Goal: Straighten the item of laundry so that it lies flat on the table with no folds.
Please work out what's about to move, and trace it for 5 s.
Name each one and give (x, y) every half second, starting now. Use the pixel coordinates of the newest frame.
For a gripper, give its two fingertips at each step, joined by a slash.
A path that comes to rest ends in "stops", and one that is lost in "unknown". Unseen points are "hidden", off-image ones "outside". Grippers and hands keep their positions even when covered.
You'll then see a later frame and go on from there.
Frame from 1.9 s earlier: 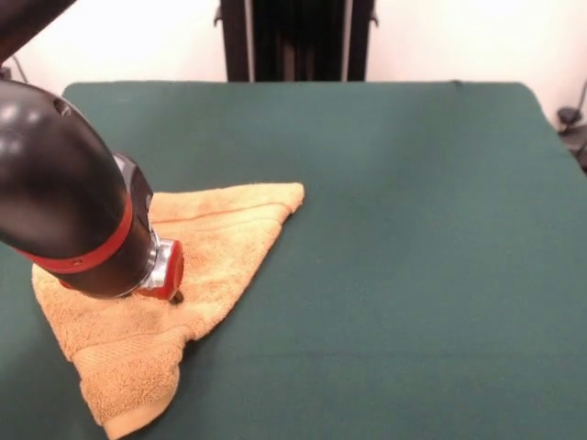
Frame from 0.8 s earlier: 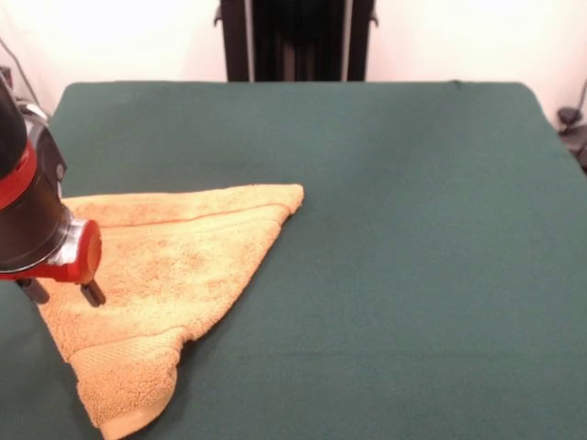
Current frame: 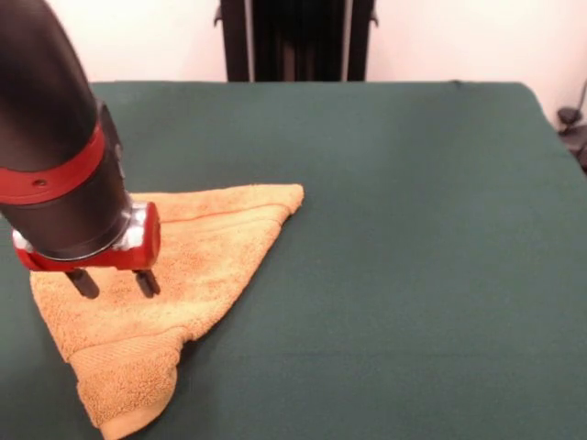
gripper: (142, 293)/(98, 293) (178, 294)/(134, 295) (204, 316)/(159, 318) (194, 337)/(149, 337) (190, 354)/(147, 351) (189, 358)/(147, 354) (187, 368)/(145, 363) (185, 373)/(142, 368) stops

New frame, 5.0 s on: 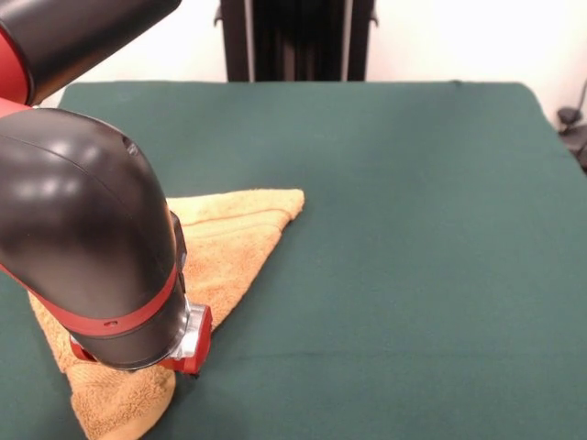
orange towel: (148, 289) (148, 289) (148, 290) (148, 290) (148, 292) (148, 292) (148, 292) (149, 292) (153, 292) (165, 291) (173, 290)
gripper: (184, 376)/(141, 370) (183, 377)/(141, 370) (183, 378)/(141, 371) (184, 380)/(141, 373) (154, 376)/(153, 376) (154, 376)/(153, 376) (154, 376)/(154, 376) (156, 374)/(156, 374) (167, 371)/(166, 371) (196, 365)/(196, 365) (213, 363)/(213, 363)

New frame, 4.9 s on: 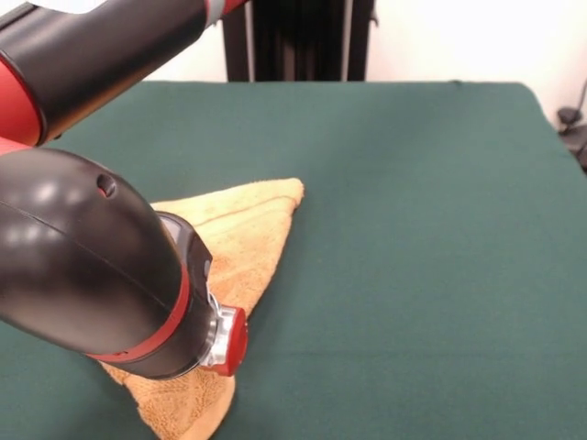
orange towel: (172, 291) (179, 289) (187, 284) (183, 269) (179, 256) (178, 254) (175, 250) (172, 247) (169, 245) stops
gripper: (212, 364)/(212, 363) (222, 360)/(221, 360) (249, 354)/(249, 354) (259, 311)/(258, 311) (258, 277)/(257, 277) (255, 272)/(255, 272) (247, 260)/(246, 260) (241, 247)/(240, 248) (234, 240)/(233, 240) (224, 227)/(224, 227) (220, 228)/(220, 229)

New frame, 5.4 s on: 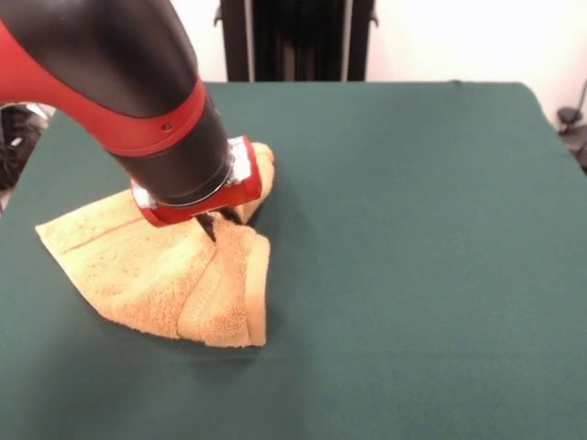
orange towel: (170, 244) (183, 234) (216, 225) (248, 228) stops
gripper: (229, 236)/(229, 236) (245, 217)/(244, 217) (280, 195)/(279, 195) (329, 206)/(329, 206) (321, 214)/(320, 214) (313, 212)/(313, 212) (317, 217)/(317, 217) (318, 222)/(318, 222) (317, 223)/(316, 223) (329, 227)/(305, 229) (335, 226)/(300, 229)

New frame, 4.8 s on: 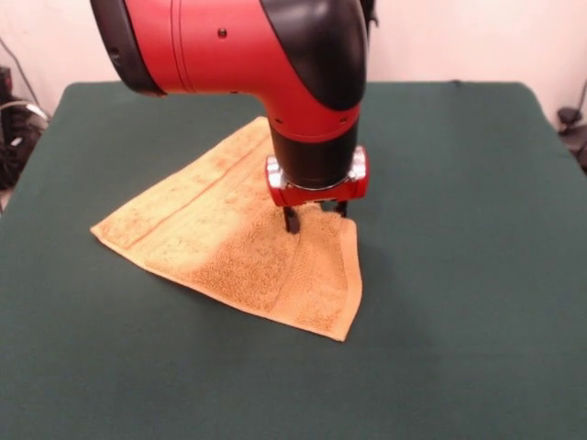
gripper: (334, 226)/(300, 229) (337, 226)/(303, 229) (324, 191)/(289, 193) (302, 126)/(263, 129) (265, 164)/(223, 165) (240, 292)/(202, 289) (242, 320)/(205, 317) (241, 319)/(203, 316) (225, 255)/(185, 253) (198, 155)/(155, 153) (233, 166)/(189, 165)

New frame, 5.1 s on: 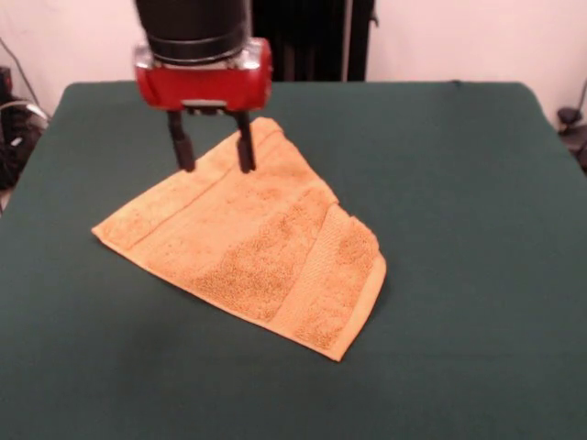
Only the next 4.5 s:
gripper: (237, 168)/(194, 167) (281, 171)/(241, 171) (245, 187)/(209, 186) (229, 215)/(194, 213) (245, 246)/(212, 244) (245, 246)/(212, 245) (244, 246)/(211, 245) (243, 247)/(210, 247) (241, 243)/(209, 248) (239, 239)/(209, 247)

